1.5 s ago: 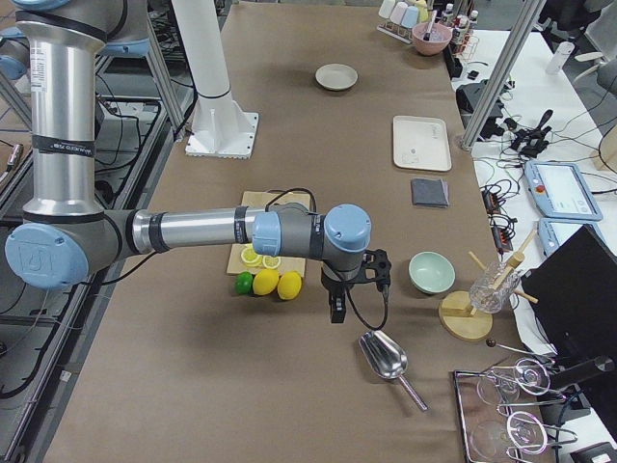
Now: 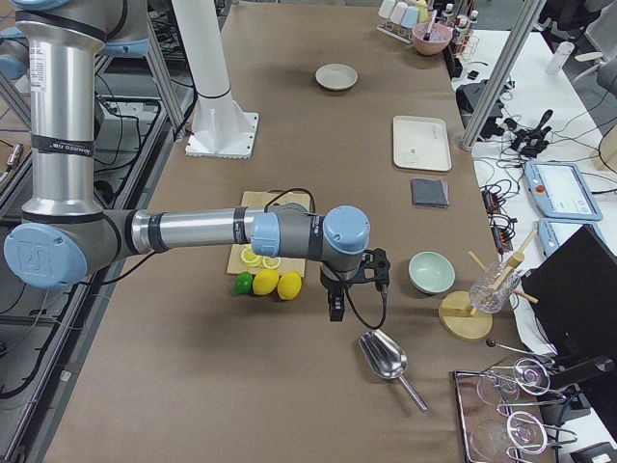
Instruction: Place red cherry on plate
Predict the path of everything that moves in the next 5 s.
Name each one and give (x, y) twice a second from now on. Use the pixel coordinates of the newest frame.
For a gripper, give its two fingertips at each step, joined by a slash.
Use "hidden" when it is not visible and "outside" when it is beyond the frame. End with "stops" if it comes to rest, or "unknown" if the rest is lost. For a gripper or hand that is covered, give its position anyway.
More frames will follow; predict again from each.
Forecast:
round cream plate: (336, 76) (336, 76) (336, 76) (336, 76) (336, 76) (336, 76) (341, 76) (347, 75) (352, 74) (362, 86) (359, 104)
robot's left gripper: outside/(348, 1) outside/(346, 3) outside/(347, 4) (354, 22)/(354, 28) (346, 54)/(346, 58) (339, 70)/(337, 75) (336, 73)/(335, 76) (337, 72)/(337, 73) (347, 68)/(347, 69) (357, 90)/(357, 90) (343, 113)/(343, 114)
robot's right gripper: (332, 280)/(334, 315) (333, 280)/(335, 314) (333, 279)/(335, 313) (334, 278)/(336, 312) (335, 277)/(337, 312) (336, 275)/(337, 309) (336, 271)/(338, 305) (337, 269)/(339, 303) stops

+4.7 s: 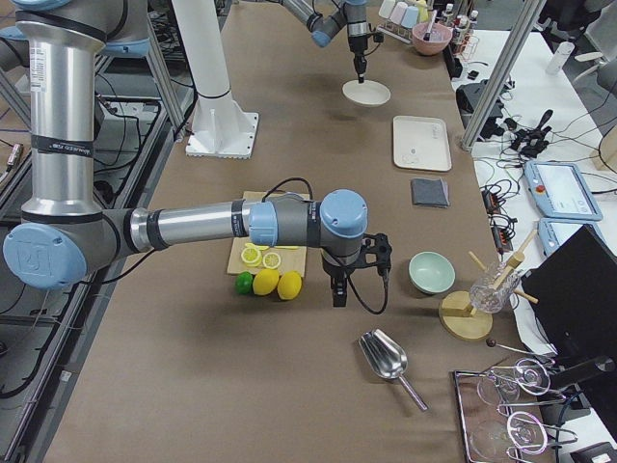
round cream plate: (366, 93) (354, 111) (341, 130) (335, 139) stops
pair of dark red cherries: hidden hidden hidden hidden (281, 207) (281, 207) (281, 207) (281, 207) (284, 205) (292, 192) (309, 166)
robot's left gripper: (354, 100)/(354, 100) (334, 121)/(334, 121) (329, 123)/(330, 124) (348, 100)/(351, 108) (372, 74)/(371, 85) (376, 68)/(374, 78) (376, 68)/(373, 79) (376, 68)/(373, 79) (376, 68)/(373, 79) (377, 67)/(374, 78) (381, 59)/(379, 70)
robot's right gripper: (337, 266)/(339, 300) (338, 265)/(341, 298) (340, 248)/(342, 280) (338, 202)/(339, 229) (323, 186)/(320, 210) (305, 186)/(300, 207) (292, 192)/(287, 212) (287, 193)/(283, 210) (288, 202)/(288, 203) (297, 189)/(296, 189) (318, 154)/(318, 155)

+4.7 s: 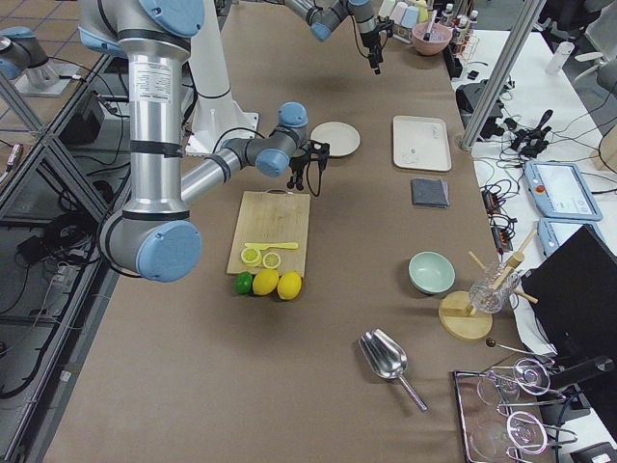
pair of dark red cherries: (295, 186) (318, 154) (333, 140) (337, 141) stops
robot's left gripper: (378, 64)/(376, 75) (383, 55)/(381, 67) (386, 50)/(384, 62) (387, 50)/(384, 62) (383, 48)/(380, 59) (378, 20)/(375, 30) outside/(370, 2) outside outside stops
robot's right gripper: (304, 176)/(304, 176) (325, 147)/(325, 147) (337, 136)/(337, 137) (342, 129)/(341, 136) (345, 115)/(342, 131) (353, 141)/(352, 160) (365, 204)/(369, 228) (353, 270)/(355, 301) (335, 296)/(335, 331) (336, 297)/(335, 332) (340, 294)/(340, 328)

